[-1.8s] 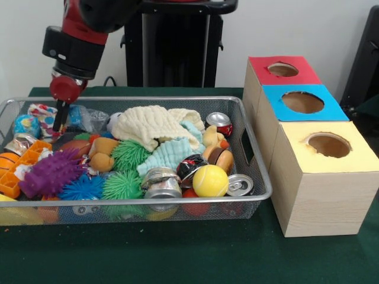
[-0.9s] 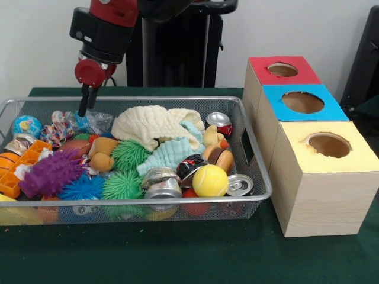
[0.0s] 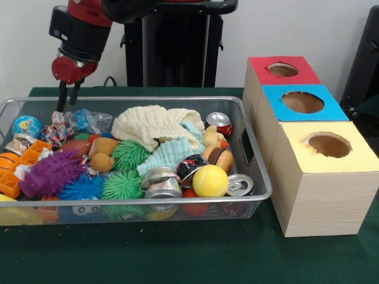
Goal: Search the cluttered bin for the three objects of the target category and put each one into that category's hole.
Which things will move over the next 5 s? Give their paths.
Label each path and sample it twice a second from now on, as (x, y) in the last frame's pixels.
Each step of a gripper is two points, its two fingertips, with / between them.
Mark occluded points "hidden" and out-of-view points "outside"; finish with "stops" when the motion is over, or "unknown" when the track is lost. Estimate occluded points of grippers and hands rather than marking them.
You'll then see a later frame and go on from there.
crushed clear plastic bottle with blue label: (89, 121) (89, 121) (89, 121) (90, 122) (91, 122) (91, 126) (90, 126) (99, 118) (119, 96) (132, 77) (134, 69)
small soccer ball: hidden hidden hidden hidden hidden hidden hidden hidden hidden (134, 120) (127, 124)
gripper: (71, 104)/(62, 110) (73, 106)/(65, 113) (78, 109)/(70, 115) (89, 112)/(82, 118) (90, 112)/(82, 118) (88, 122)/(82, 125) (81, 123)/(80, 123) (95, 117)/(94, 117) (119, 83)/(119, 83) (134, 63)/(133, 63) (134, 60)/(134, 61)

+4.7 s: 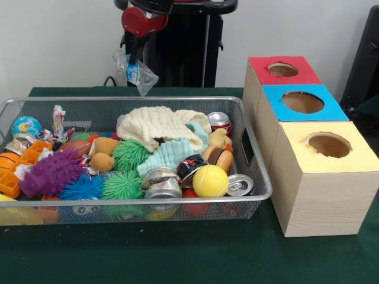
crushed clear plastic bottle with blue label: (136, 73) (133, 67) (148, 38) (169, 32) (189, 33) (211, 39) (240, 44) (269, 56) (291, 65) (305, 72) (301, 76)
gripper: (135, 62)/(134, 62) (133, 57)/(132, 57) (146, 29)/(145, 29) (170, 13)/(170, 14) (189, 18)/(188, 19) (211, 25)/(210, 25) (243, 30)/(242, 30) (274, 42)/(273, 42) (295, 51)/(295, 51) (310, 60)/(310, 60) (303, 64)/(302, 64)

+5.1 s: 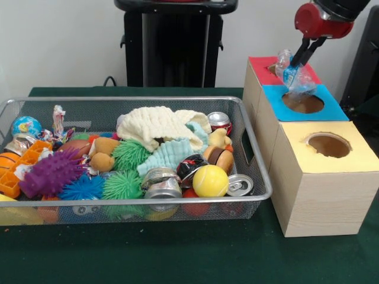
crushed clear plastic bottle with blue label: (295, 76) (290, 81) (288, 82) (288, 82) (290, 83) (291, 85) hidden hidden hidden hidden hidden
gripper: (294, 66)/(293, 66) (288, 69)/(287, 69) (288, 69)/(287, 69) (288, 69)/(287, 69) (295, 70)/(280, 70) (291, 73)/(277, 72) (290, 75)/(275, 75) (284, 77)/(269, 77) (262, 60)/(244, 57) (222, 39)/(202, 33) (169, 47)/(149, 40)

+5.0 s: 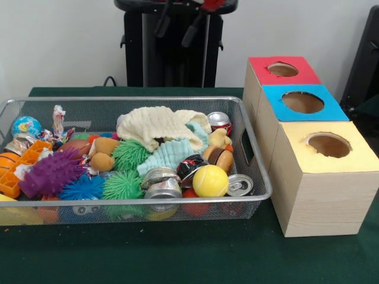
cream knitted cloth: (162, 127) (162, 127) (162, 127) (162, 127) (163, 128) (165, 130) (166, 130) (172, 131) (173, 128) (172, 121) (164, 119)
gripper: (180, 42)/(160, 35) (159, 65)/(141, 58) (150, 87)/(131, 81) (139, 97)/(121, 92) (154, 113)/(135, 109) (162, 121)/(144, 117) (162, 127)/(144, 123) (165, 135)/(165, 135) (166, 132)/(166, 132) (171, 97)/(171, 97) (143, 95)/(143, 95)

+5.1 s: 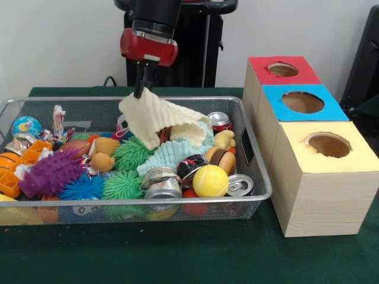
orange-brown plush toy: (103, 154) (103, 154) (103, 154) (103, 154) (103, 154) (103, 154) (103, 154) (99, 154) (92, 154) (97, 153) (97, 153)
gripper: (140, 97)/(140, 97) (153, 107)/(134, 104) (157, 107)/(138, 104) (151, 100)/(132, 98) (128, 104)/(108, 101) (115, 113)/(94, 111) (113, 133)/(94, 133) (105, 145)/(87, 146) (82, 146)/(61, 146) (83, 150)/(59, 147) (105, 152)/(82, 150)

